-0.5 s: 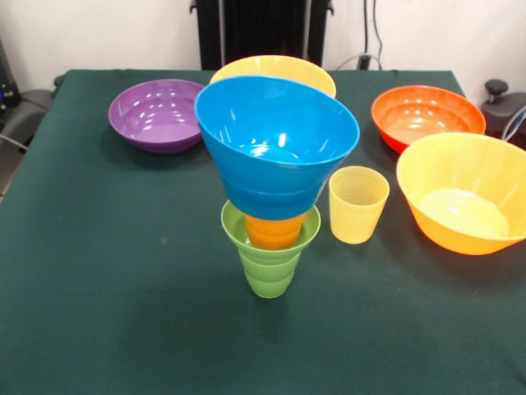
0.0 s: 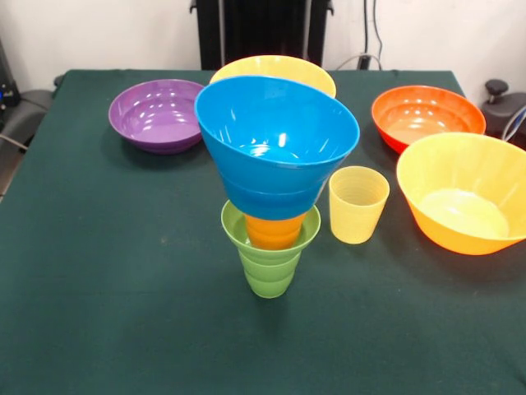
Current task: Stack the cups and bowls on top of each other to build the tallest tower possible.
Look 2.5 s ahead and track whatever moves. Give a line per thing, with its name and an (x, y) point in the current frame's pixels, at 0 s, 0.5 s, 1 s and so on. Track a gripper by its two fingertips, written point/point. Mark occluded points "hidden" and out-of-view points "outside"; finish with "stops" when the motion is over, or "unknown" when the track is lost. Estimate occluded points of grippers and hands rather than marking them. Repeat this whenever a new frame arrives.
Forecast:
gripper: outside outside outside outside outside outside/(52, 8)

